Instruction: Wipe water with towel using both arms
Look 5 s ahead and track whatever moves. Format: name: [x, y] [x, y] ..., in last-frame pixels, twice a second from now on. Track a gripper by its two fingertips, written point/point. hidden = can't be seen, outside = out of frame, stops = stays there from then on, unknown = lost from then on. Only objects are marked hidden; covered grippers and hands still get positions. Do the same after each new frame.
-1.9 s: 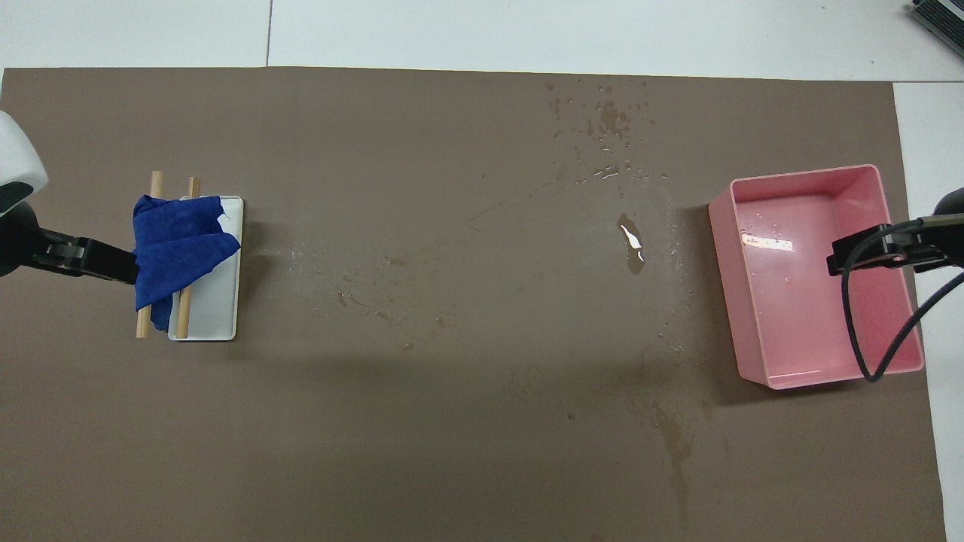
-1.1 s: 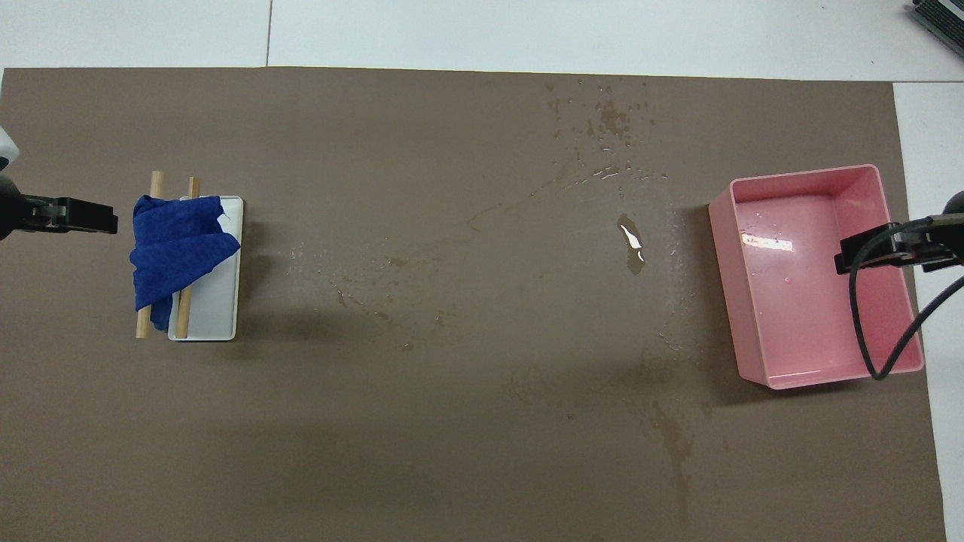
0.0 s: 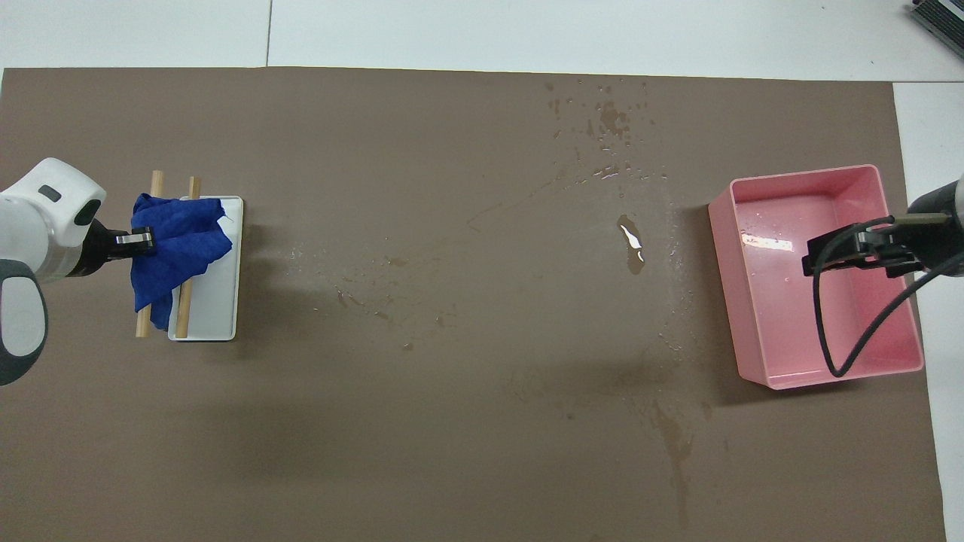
blue towel: [176, 250] [176, 248] [263, 207] [356, 219] [443, 255] [493, 286] [509, 288] [515, 292] [511, 304] [557, 363] [664, 313]
robot's left gripper: [150, 244]/[133, 247] [158, 233]/[152, 235] [215, 175]/[211, 181] [321, 182]/[322, 191] [417, 225]/[418, 234] [472, 268]/[473, 277] [493, 274]/[494, 284] [507, 278]/[508, 287] [501, 264]/[503, 297] [396, 174]/[382, 256] [229, 150]/[179, 205]
robot's right gripper: [892, 266]/[813, 266] [809, 300]/[746, 259] [695, 306]/[655, 237] [558, 311]/[541, 232] [509, 302]/[505, 222] [506, 288]/[500, 207] [511, 301]/[502, 223] [510, 315]/[500, 263] [506, 316]/[499, 298] [569, 366]/[556, 357] [675, 317]/[661, 317]

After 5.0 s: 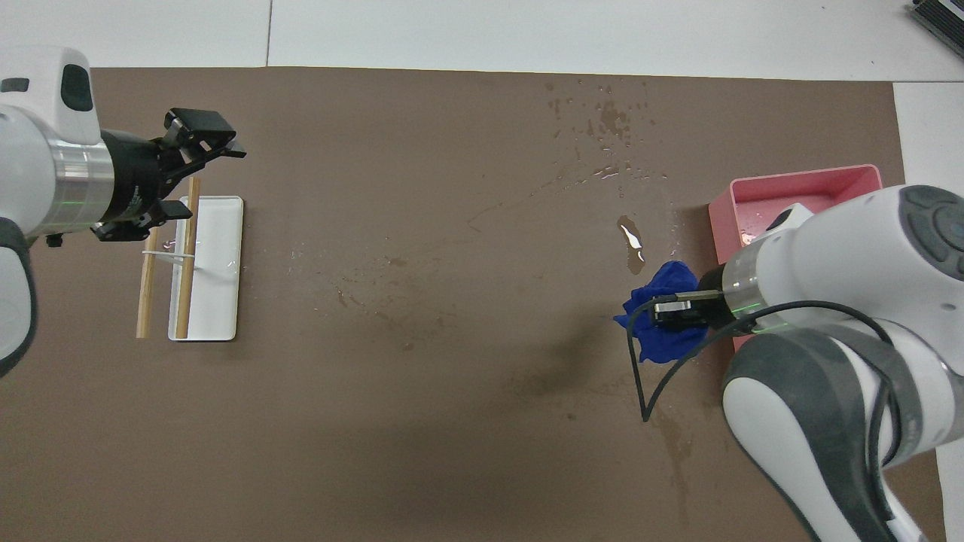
blue towel: [666, 312] [660, 307] [642, 284] [645, 247] [638, 228] [628, 234] [635, 272] [654, 330] [684, 358] [772, 324] [834, 270]
robot's left gripper: [228, 151]/[177, 205] [172, 226]/[91, 238] [152, 261]/[67, 261] stops
robot's right gripper: [677, 316]/[662, 316] [670, 315]/[657, 317] [649, 282]/[638, 284] [656, 238]/[644, 240] [629, 197]/[618, 200] [623, 233]/[612, 237] [639, 296]/[628, 299] [663, 350]/[651, 353] [681, 366]/[669, 369] [795, 342]/[780, 348] [888, 249]/[875, 259]

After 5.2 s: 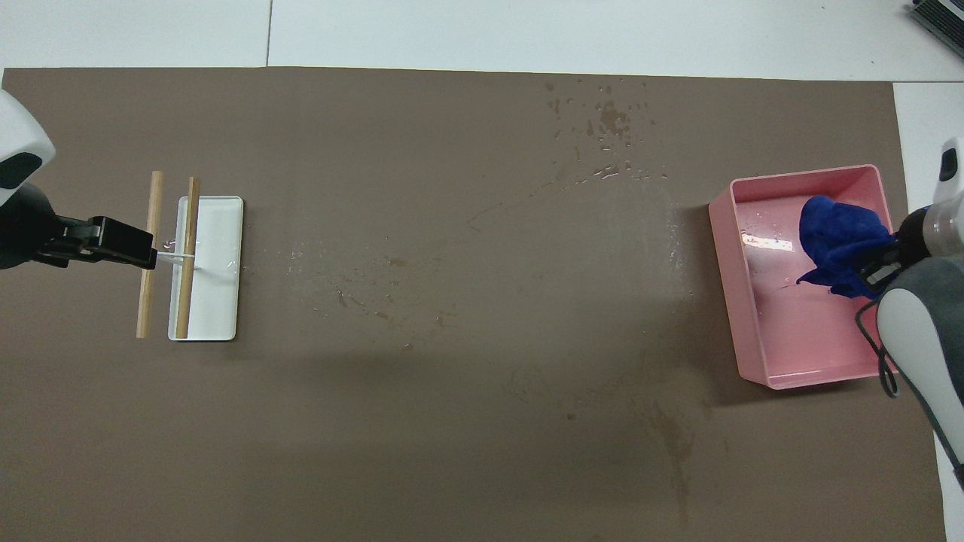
blue towel: [845, 245] [804, 277] stops
robot's right gripper: [878, 250]/[865, 260] [906, 237]/[857, 272] [951, 224]/[877, 262] [907, 245]/[826, 266] [893, 244]/[814, 264] [895, 239]/[815, 259] [897, 231]/[817, 251] [886, 226]/[807, 241] [886, 224]/[807, 239] [886, 226]/[805, 236] [895, 230]/[814, 231]

